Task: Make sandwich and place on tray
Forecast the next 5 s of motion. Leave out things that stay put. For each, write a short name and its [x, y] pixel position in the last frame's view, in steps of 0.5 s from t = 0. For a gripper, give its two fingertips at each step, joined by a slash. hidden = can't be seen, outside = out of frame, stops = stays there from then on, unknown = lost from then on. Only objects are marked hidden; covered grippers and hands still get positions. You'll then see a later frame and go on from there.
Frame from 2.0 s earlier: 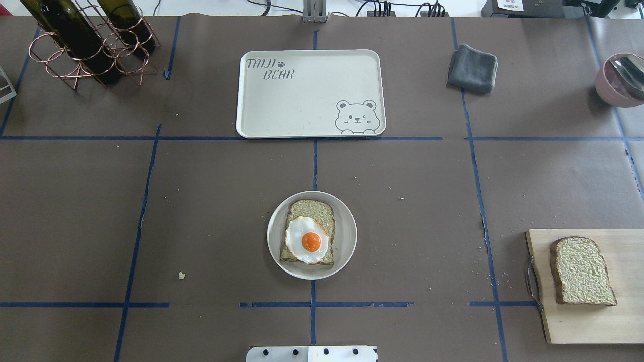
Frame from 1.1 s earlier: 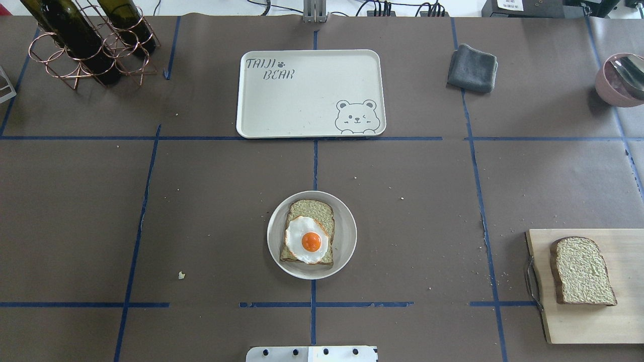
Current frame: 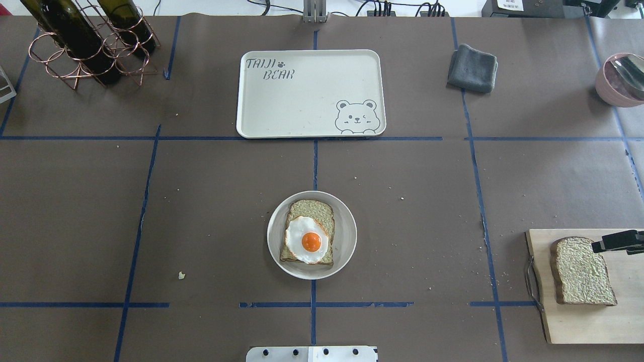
bread slice: [582, 271] [582, 271] [582, 271] [582, 271] [582, 271] [581, 271] [568, 267] [523, 249] [439, 226] [334, 215] [315, 224]
robot's right gripper: [595, 247]/[626, 249] [585, 257]/[614, 259] [586, 261]/[609, 263] [590, 265]/[612, 267] [592, 267]/[611, 269] [597, 269]/[602, 269] [589, 264]/[593, 265] [545, 244]/[546, 244] [427, 211]/[428, 211] [351, 210]/[353, 211] [334, 222]/[336, 223]

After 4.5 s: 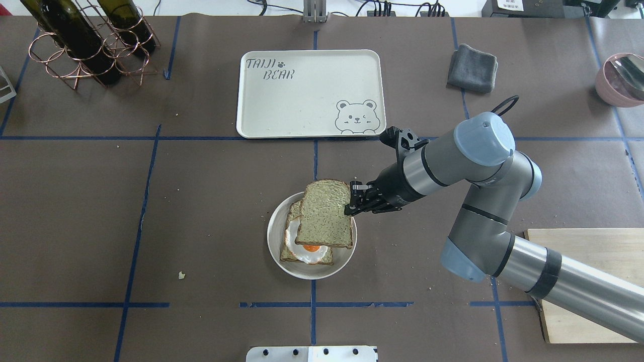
bread slice: [325, 214] [314, 225] [308, 231] stops
robot's left gripper: outside outside outside outside outside outside/[2, 161] [146, 192]/[173, 185] [238, 221]/[264, 212] [261, 239]/[279, 233] [271, 242]/[280, 239] [274, 241]/[281, 239]
robot's right gripper: [348, 211]/[350, 212] [334, 223]/[336, 223] [332, 228]/[333, 228] [330, 228]/[334, 229] [322, 215]/[350, 222] [376, 193]/[406, 204] [437, 181]/[466, 195] [451, 179]/[480, 193] stops

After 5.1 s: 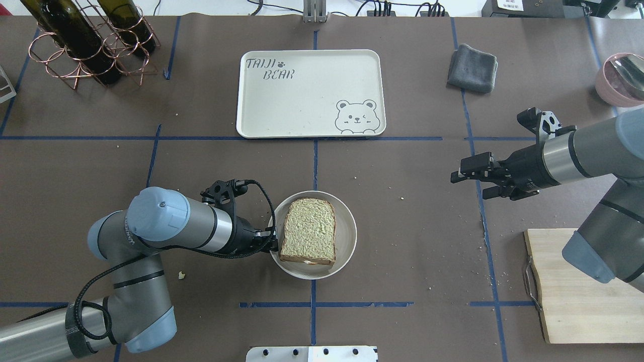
bread slice: [308, 231] [308, 231] [312, 230] [319, 196] [325, 130] [320, 90] stops
round white plate: [312, 234] [312, 234] [317, 233] [322, 201] [326, 136] [320, 97] [318, 94] stops
bread slice: [308, 233] [308, 233] [312, 233] [319, 202] [325, 139] [319, 101] stops
fried egg: [307, 239] [307, 239] [311, 238] [319, 206] [325, 140] [320, 99] [318, 96] stops
robot's left gripper: [275, 241]/[281, 239] [278, 236]/[284, 235] [283, 233]/[285, 232] [287, 208]/[289, 207] [303, 144]/[304, 143] [297, 115]/[298, 113] [294, 110]/[295, 108] [290, 111]/[296, 103] [248, 111]/[255, 104] [122, 121]/[131, 119] outside
robot's right gripper: [453, 179]/[482, 194] [453, 179]/[482, 194] [453, 179]/[482, 194] [462, 184]/[491, 198] [481, 191]/[508, 206] [493, 197]/[519, 210] [494, 196]/[520, 210] [495, 194]/[521, 208] [516, 178]/[541, 195] [570, 153]/[599, 168] outside

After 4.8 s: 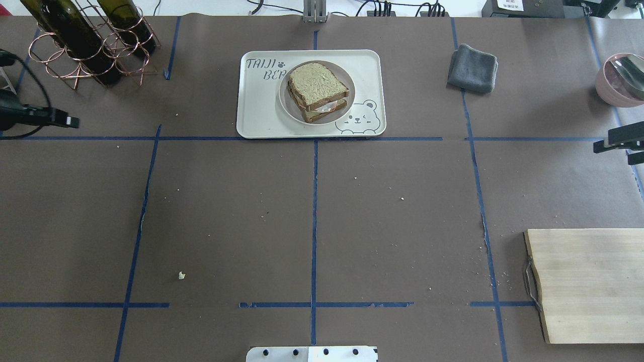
robot's left gripper: [10, 110]/[20, 112] outside outside outside outside outside outside outside outside stops
robot's right gripper: [633, 145]/outside outside outside outside outside outside outside outside outside stops

